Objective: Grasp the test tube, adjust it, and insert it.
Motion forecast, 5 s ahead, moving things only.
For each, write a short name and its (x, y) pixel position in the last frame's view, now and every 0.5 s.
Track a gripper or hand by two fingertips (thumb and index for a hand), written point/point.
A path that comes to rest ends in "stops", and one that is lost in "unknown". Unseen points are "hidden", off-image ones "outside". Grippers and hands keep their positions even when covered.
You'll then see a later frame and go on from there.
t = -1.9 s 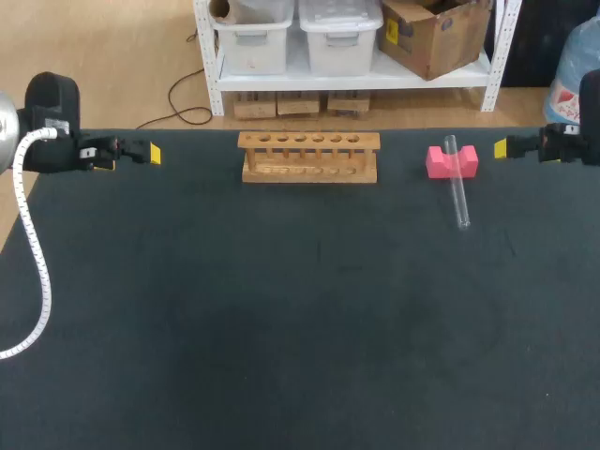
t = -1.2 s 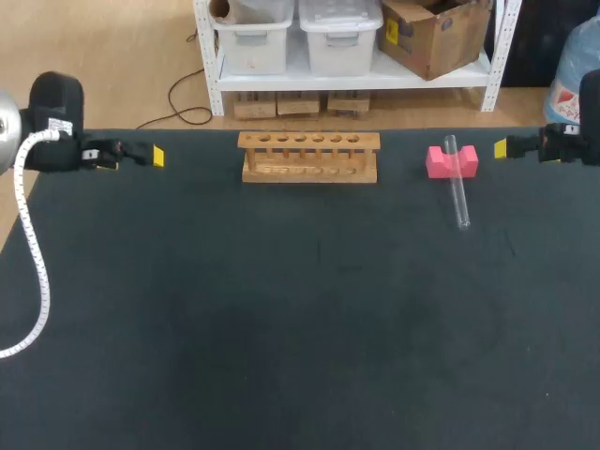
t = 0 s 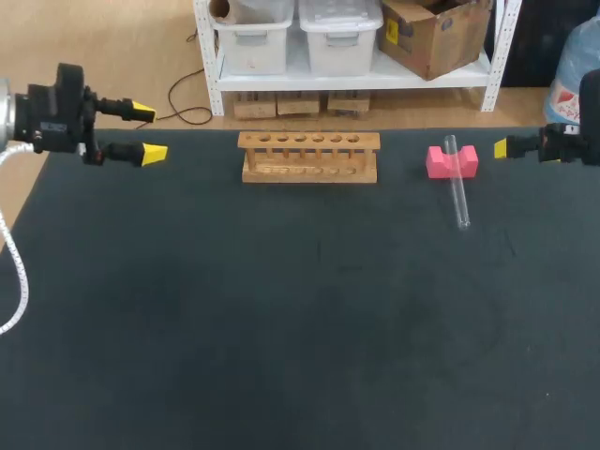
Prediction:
robot's left gripper: (155, 117)/(164, 151) (189, 115)/(195, 146) (196, 115)/(203, 144) stops
robot's right gripper: (499, 153)/(541, 156) (499, 153)/(541, 156) (499, 153)/(541, 156) (508, 142)/(553, 136) (483, 128)/(534, 122) (455, 141)/(507, 135) (444, 162)/(496, 154) (440, 178)/(491, 168) (437, 184)/(488, 174) stops

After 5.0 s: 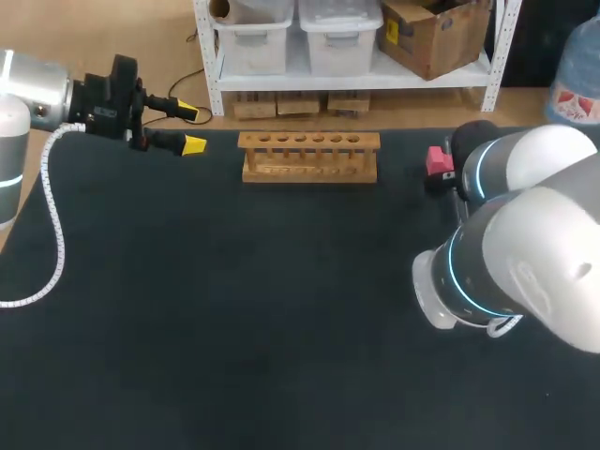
clear glass test tube: (457, 183) (457, 183) (457, 183) (458, 183) (459, 182) (459, 174) (446, 159) (414, 154) (378, 152) (359, 153) (346, 153)
robot's right gripper: (435, 184)/(484, 176) (435, 184)/(483, 176) (435, 187)/(482, 180) (447, 186)/(470, 183) (452, 185)/(463, 184) (453, 178)/(464, 177) (441, 162)/(453, 161) (411, 153)/(423, 151) (371, 152)/(384, 151) (347, 157)/(359, 155) (339, 158)/(351, 156)

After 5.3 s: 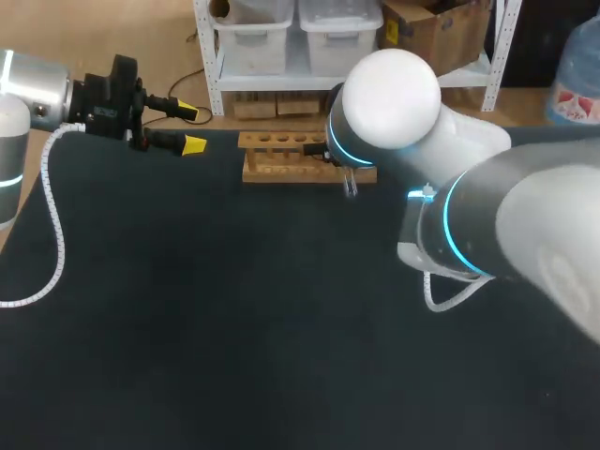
clear glass test tube: (344, 152) (342, 156) (339, 162) (337, 166) (338, 162) (342, 154) (346, 150) (347, 148) (350, 148) stops
human hand: outside outside outside outside outside outside outside outside (349, 131)/(330, 162) (371, 129)/(358, 157) (405, 126)/(392, 147)
robot's right gripper: (337, 157)/(349, 156) (334, 159)/(345, 158) (331, 164)/(342, 164) (331, 167)/(342, 166) (331, 162)/(343, 161) (338, 154)/(350, 153) (341, 147)/(354, 146) stops

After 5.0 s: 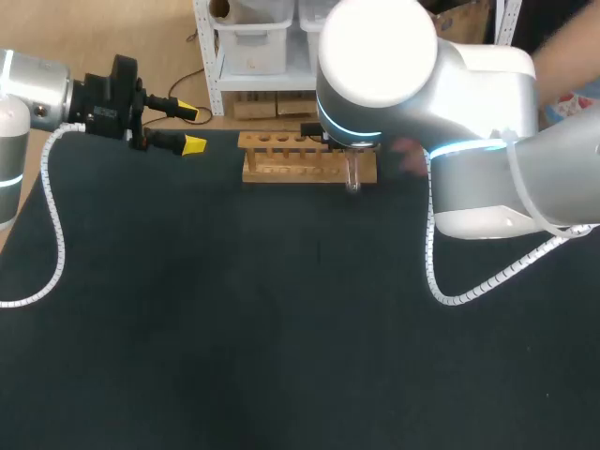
clear glass test tube: (352, 145) (347, 150) (343, 154) (339, 158) (337, 157) (335, 159) (333, 165) (332, 170) (333, 170) (331, 162) (330, 160)
robot's right gripper: (343, 145)/(356, 144) (343, 150)/(356, 149) (334, 162)/(347, 162) (334, 160)/(346, 160) (330, 159)/(342, 159) (329, 161)/(340, 161) (326, 166)/(337, 166) (325, 170)/(337, 170) (327, 169)/(339, 169) (326, 158)/(338, 158) (326, 156)/(339, 156)

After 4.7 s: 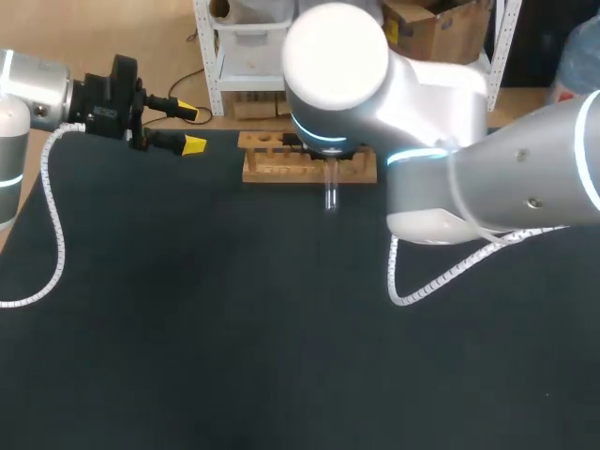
human hand: outside outside outside outside outside (350, 147)/(338, 188) (338, 144)/(326, 175) outside outside outside outside

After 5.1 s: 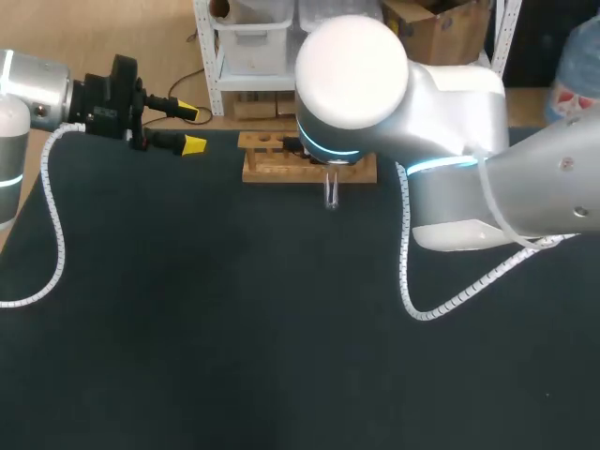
clear glass test tube: (332, 161) (331, 160) (331, 159) (330, 158) (331, 165) (329, 169) (328, 166) (327, 159) (332, 157) (335, 153) (333, 145)
robot's right gripper: (326, 160)/(339, 160) (324, 166)/(336, 167) (324, 164)/(336, 164) (326, 163)/(338, 164) (327, 167)/(338, 168) (325, 171)/(337, 171) (319, 166)/(331, 167) (319, 158)/(331, 159) (328, 154)/(340, 155) (330, 154)/(342, 155) (333, 139)/(345, 140)

